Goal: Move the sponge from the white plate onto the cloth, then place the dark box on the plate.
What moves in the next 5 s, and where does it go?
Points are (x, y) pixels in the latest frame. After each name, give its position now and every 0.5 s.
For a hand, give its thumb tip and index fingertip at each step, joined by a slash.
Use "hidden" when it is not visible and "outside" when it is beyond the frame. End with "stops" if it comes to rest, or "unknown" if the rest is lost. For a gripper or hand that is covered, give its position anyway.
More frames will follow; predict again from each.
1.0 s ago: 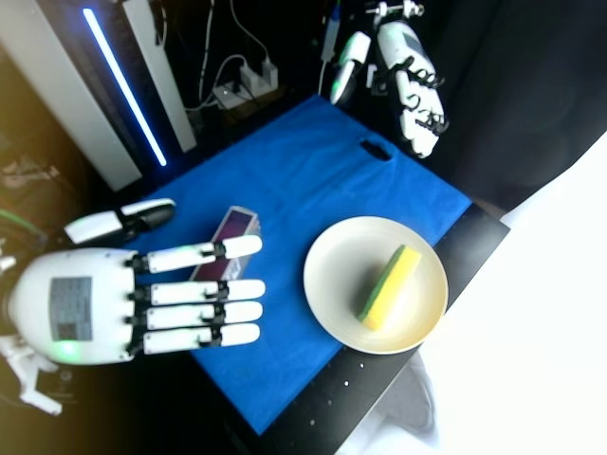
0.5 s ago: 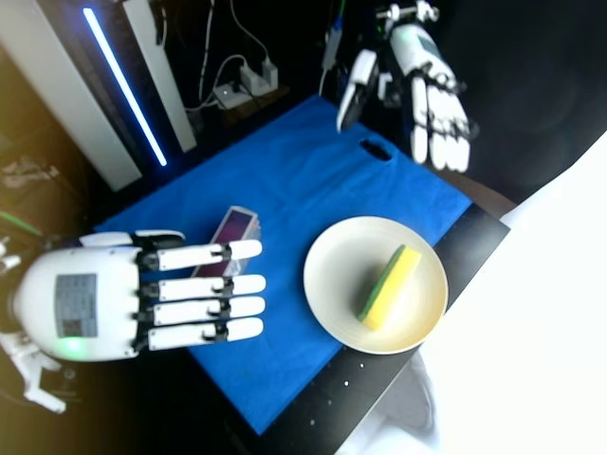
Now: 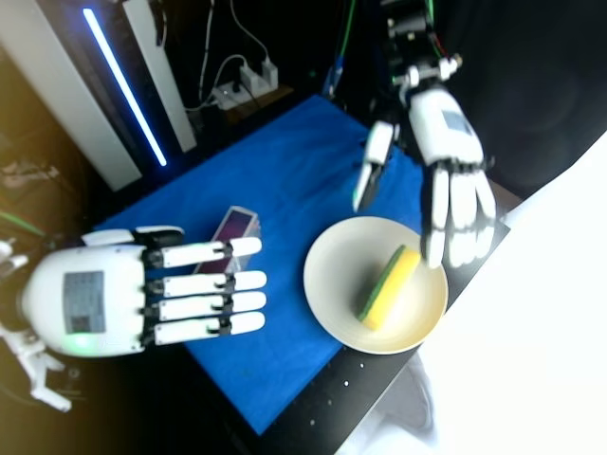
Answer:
yellow and green sponge: (390, 287) (388, 287) (367, 256) (330, 202) (309, 161) (288, 157) (283, 155) stops
dark purple box: (226, 250) (226, 250) (226, 250) (226, 250) (226, 250) (226, 250) (226, 250) (231, 247) (295, 219) (350, 240) (370, 258)
left robot hand: (182, 233)/(260, 245) (182, 241)/(260, 249) (183, 238)/(260, 247) (185, 231)/(265, 251) (185, 222)/(269, 253) (186, 225)/(272, 259) (194, 230)/(280, 257) (205, 248)/(264, 262) (265, 231)/(327, 238) (326, 242)/(379, 252) (300, 215)/(377, 221)
right robot hand: (357, 209)/(433, 265) (387, 251)/(418, 287) (381, 227)/(411, 254) (340, 167)/(365, 202) (299, 117)/(336, 157) (298, 114)/(345, 146) (296, 110)/(349, 140) (296, 108)/(352, 138) (296, 108)/(352, 134) (294, 108)/(350, 131) (293, 103)/(354, 121)

